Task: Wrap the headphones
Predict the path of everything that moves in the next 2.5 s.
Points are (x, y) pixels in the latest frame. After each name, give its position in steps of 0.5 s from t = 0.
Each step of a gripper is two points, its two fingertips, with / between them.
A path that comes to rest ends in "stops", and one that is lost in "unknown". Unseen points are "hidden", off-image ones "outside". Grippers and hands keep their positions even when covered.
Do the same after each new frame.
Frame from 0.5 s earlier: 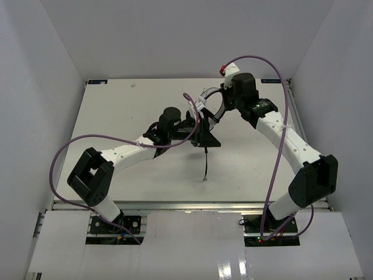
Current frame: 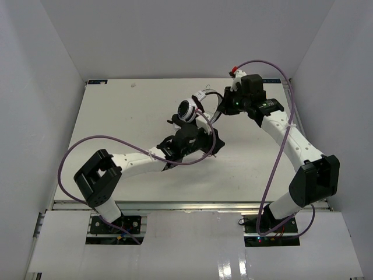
black and white headphones with cable: (199, 109) (201, 121) (199, 129) (198, 132) stops
robot's left gripper: (216, 137)/(224, 142) (202, 148)/(211, 154) (191, 156)/(202, 164) (183, 149)/(197, 161) (165, 149)/(180, 163) (157, 151)/(173, 166)
robot's right gripper: (218, 108)/(219, 108) (223, 126)/(224, 127) (221, 138)/(222, 138) (216, 132)/(225, 134) (229, 126)/(245, 121) (251, 138)/(271, 132)

